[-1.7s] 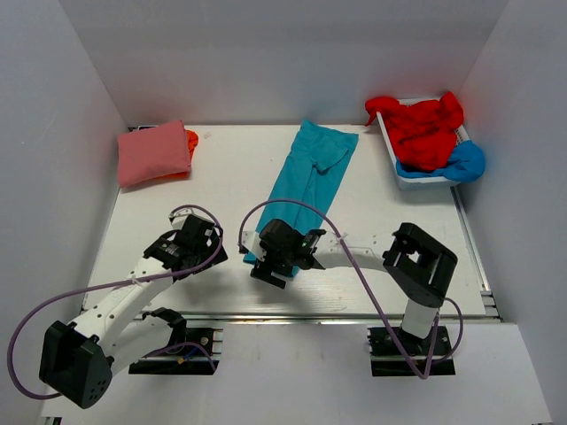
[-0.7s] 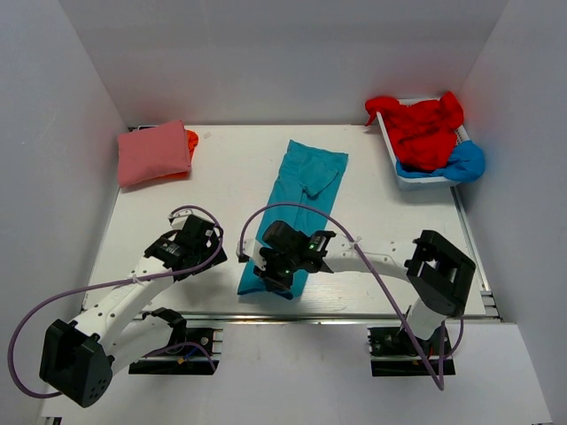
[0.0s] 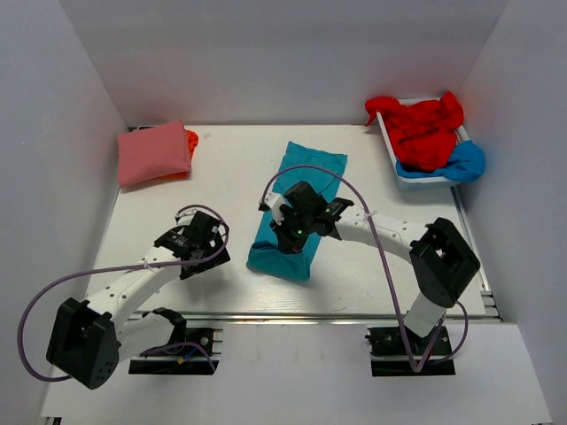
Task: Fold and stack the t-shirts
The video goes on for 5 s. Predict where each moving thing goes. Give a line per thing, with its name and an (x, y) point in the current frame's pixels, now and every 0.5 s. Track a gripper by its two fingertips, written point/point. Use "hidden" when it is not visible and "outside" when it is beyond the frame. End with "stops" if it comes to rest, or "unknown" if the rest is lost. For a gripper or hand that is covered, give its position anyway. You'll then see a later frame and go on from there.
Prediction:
teal t-shirt: (297, 212) (298, 208) (299, 202) (301, 190) (304, 185) (306, 182) (307, 181) (305, 182) (288, 198) (291, 229) (289, 232)
robot's left gripper: (193, 272)/(222, 260) (199, 266)/(228, 256) (201, 263)/(230, 253) (204, 262)/(233, 253) (209, 260)/(237, 252) (223, 239)/(251, 233) (251, 213)/(270, 213) (269, 212)/(270, 212) (263, 239)/(263, 239) (259, 259)/(260, 259) (262, 239)/(262, 239)
robot's right gripper: (280, 248)/(280, 248) (290, 218)/(290, 218) (298, 200)/(298, 200) (300, 186)/(300, 186) (301, 180)/(319, 166) (313, 178)/(336, 165) (312, 232)/(332, 231) (309, 230)/(320, 232) (318, 243)/(318, 243) (327, 268)/(327, 268) (323, 255)/(323, 255)

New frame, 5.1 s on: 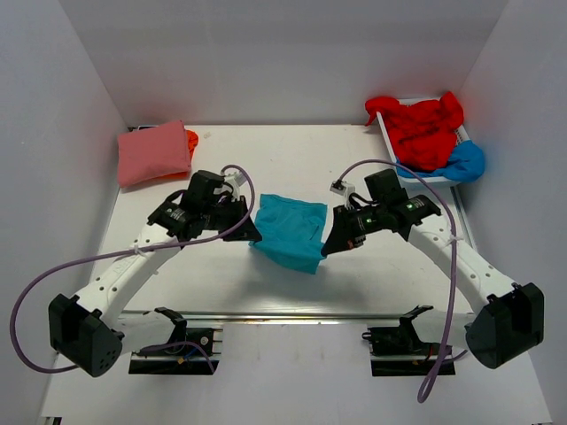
teal t-shirt: (289, 232) (286, 226) (285, 217) (288, 213) (289, 212) (289, 212) (289, 212) (290, 223) (300, 243) (301, 244) (297, 242)
robot's left gripper: (260, 238)/(261, 238) (256, 215)/(256, 215) (262, 188)/(263, 188) (262, 174)/(283, 164) (260, 168)/(282, 165) (269, 167)/(283, 176) (276, 178)/(286, 187) (268, 207)/(281, 215) (253, 215)/(270, 224) (264, 221)/(282, 232) (274, 225)/(274, 225)
robot's right gripper: (322, 252)/(322, 252) (314, 238)/(314, 238) (314, 222)/(314, 222) (318, 190)/(322, 199) (331, 184)/(349, 186) (321, 203)/(337, 199) (313, 196)/(327, 189) (312, 201)/(325, 194) (311, 220)/(326, 213) (309, 212)/(327, 208) (313, 210)/(315, 210)

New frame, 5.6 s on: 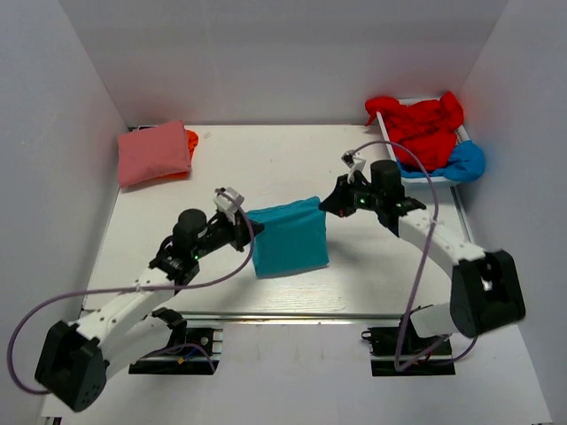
teal t-shirt: (289, 237) (284, 237) (279, 245) (273, 239) (273, 229) (277, 217) (283, 207) stops
robot's left gripper: (262, 226)/(262, 226) (256, 244)/(256, 244) (244, 235)/(244, 235) (237, 216)/(237, 216) (241, 201)/(241, 201) (248, 188)/(248, 188) (234, 185)/(259, 182) (257, 169)/(279, 171) (269, 182)/(287, 182) (263, 175)/(284, 175) (251, 180)/(275, 180)
robot's right gripper: (321, 205)/(321, 205) (325, 225)/(325, 225) (309, 224)/(309, 224) (299, 207)/(299, 207) (302, 199)/(302, 199) (306, 191)/(306, 191) (307, 177)/(326, 180) (296, 174)/(312, 174) (300, 185)/(309, 193) (309, 180)/(321, 186) (320, 186)/(338, 185)

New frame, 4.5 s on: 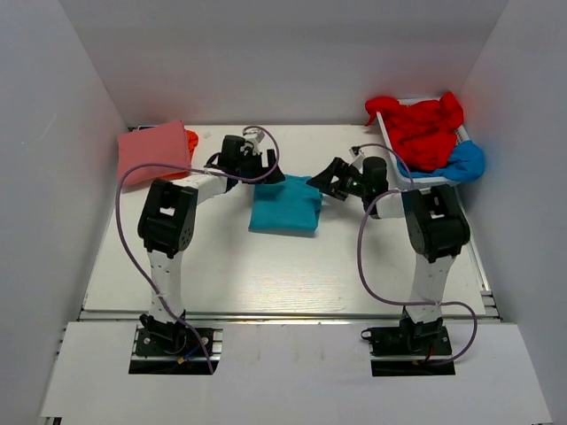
teal t-shirt: (286, 205) (286, 205) (286, 204) (286, 204) (270, 203) (237, 175) (199, 129) (175, 137) (165, 146) stops
robot's left gripper: (264, 177)/(285, 177) (251, 176)/(275, 175) (258, 197)/(279, 197) (273, 200)/(275, 200) (253, 193)/(255, 194) (228, 158)/(230, 160) (189, 116)/(192, 118) (165, 115)/(168, 116) (149, 133)/(151, 134) (126, 131)/(155, 135) (142, 150)/(169, 151)
robot's right gripper: (308, 181)/(320, 188) (319, 184)/(337, 183) (329, 197)/(349, 195) (337, 204)/(358, 201) (345, 213)/(369, 212) (347, 217)/(371, 217) (350, 219)/(375, 219) (348, 210)/(374, 211) (346, 209)/(371, 210) (344, 206)/(369, 207) (342, 207)/(366, 208)

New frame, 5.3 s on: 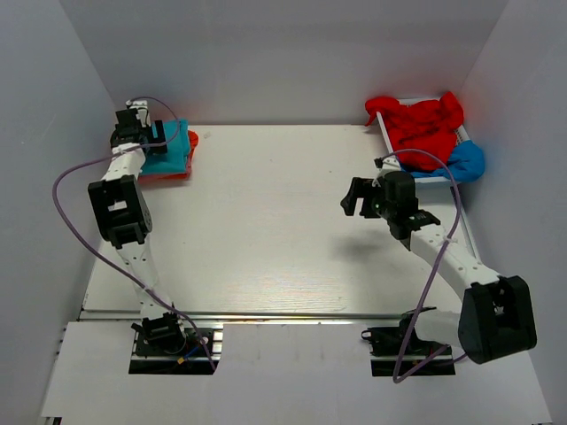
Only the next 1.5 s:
robot's left gripper: (134, 149)/(161, 146) (134, 123)/(163, 115) (249, 216)/(272, 221) (256, 245)/(282, 254)
robot's right gripper: (343, 201)/(368, 201) (346, 197)/(371, 197) (350, 221)/(374, 221) (351, 233)/(375, 234)

